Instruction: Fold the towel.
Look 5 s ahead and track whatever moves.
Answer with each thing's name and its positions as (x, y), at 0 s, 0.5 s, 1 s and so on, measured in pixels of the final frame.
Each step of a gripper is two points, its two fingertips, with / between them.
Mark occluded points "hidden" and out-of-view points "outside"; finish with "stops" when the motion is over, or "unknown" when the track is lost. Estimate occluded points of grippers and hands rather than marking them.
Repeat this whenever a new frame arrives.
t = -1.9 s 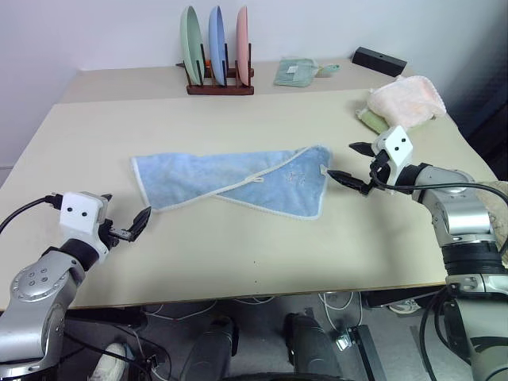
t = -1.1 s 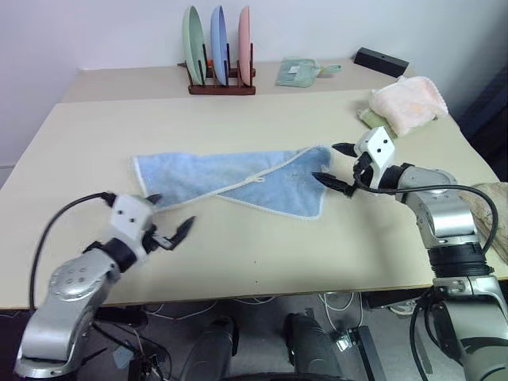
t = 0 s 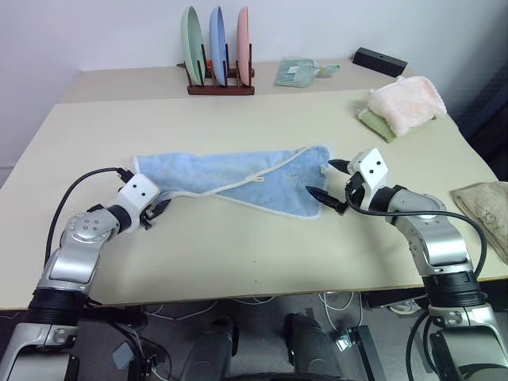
light blue towel: (238, 180) (234, 180) (225, 139) (215, 97) (194, 44) (226, 154) (228, 182) (227, 188) (224, 187) stops
left gripper: (152, 190)/(171, 199) (148, 200)/(152, 202) (120, 138)/(124, 140) (92, 75)/(97, 78) (52, 0)/(57, 0) (112, 172)/(115, 176) (115, 187)/(119, 191) (126, 185)/(130, 189) (130, 182)/(134, 185) (100, 174)/(131, 184) (118, 174)/(152, 190)
right gripper: (328, 162)/(305, 187) (330, 142)/(311, 175) (335, 93)/(322, 115) (339, 44)/(332, 56) (349, 0)/(347, 0) (331, 150)/(329, 153) (326, 161)/(326, 164) (313, 160)/(312, 163) (310, 158)/(309, 161) (327, 128)/(317, 152) (336, 125)/(323, 151)

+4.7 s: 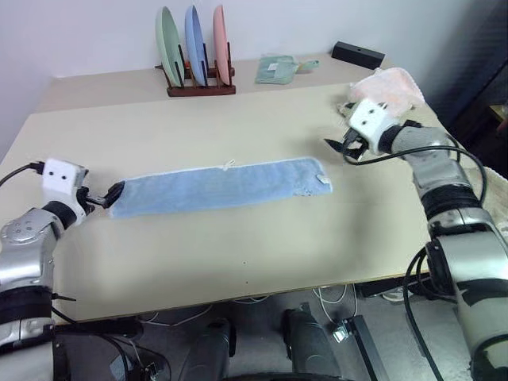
light blue towel: (220, 187) (224, 186) (229, 185) (243, 183) (271, 184) (269, 187) stops
left gripper: (88, 170)/(125, 182) (138, 176)/(171, 195) (189, 183)/(217, 208) (219, 187)/(245, 216) (222, 186)/(246, 216) (225, 185)/(250, 216) (219, 194)/(246, 222) (207, 208)/(235, 231) (199, 218)/(228, 234) (193, 225)/(219, 226) (204, 198)/(211, 187)
right gripper: (341, 110)/(324, 139) (332, 135)/(323, 159) (323, 161)/(321, 179) (333, 180)/(335, 186) (341, 175)/(341, 180) (294, 183)/(293, 187) (284, 185)/(282, 192) (293, 168)/(289, 180) (281, 180)/(280, 188) (291, 155)/(279, 181) (279, 152)/(268, 190)

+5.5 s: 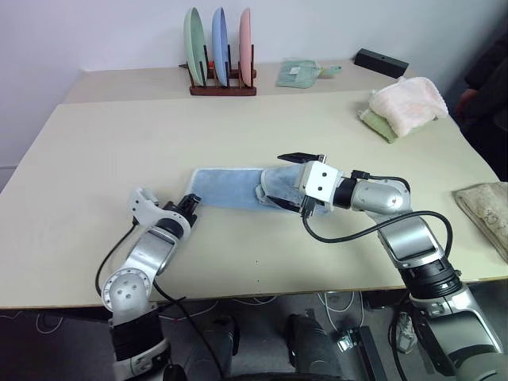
light blue towel: (266, 187) (214, 186) (220, 187) (223, 191) (223, 193) (221, 194) (221, 193) (234, 181) (254, 161) (393, 174) (403, 179)
left gripper: (194, 200)/(195, 194) (154, 149)/(156, 146) (185, 167)/(190, 166) (180, 179)/(188, 180) (190, 182)/(194, 183) (186, 183)/(190, 184) (170, 194)/(174, 195) (174, 202)/(177, 203) (187, 198)/(190, 200) (237, 191)/(240, 194) (241, 190)/(245, 193)
right gripper: (277, 157)/(266, 196) (278, 157)/(268, 196) (274, 164)/(268, 188) (270, 171)/(268, 180) (247, 180)/(247, 183) (256, 177)/(247, 186) (252, 181)/(249, 189) (253, 175)/(256, 180) (271, 154)/(273, 159) (410, 185)/(410, 191) (421, 179)/(422, 188)

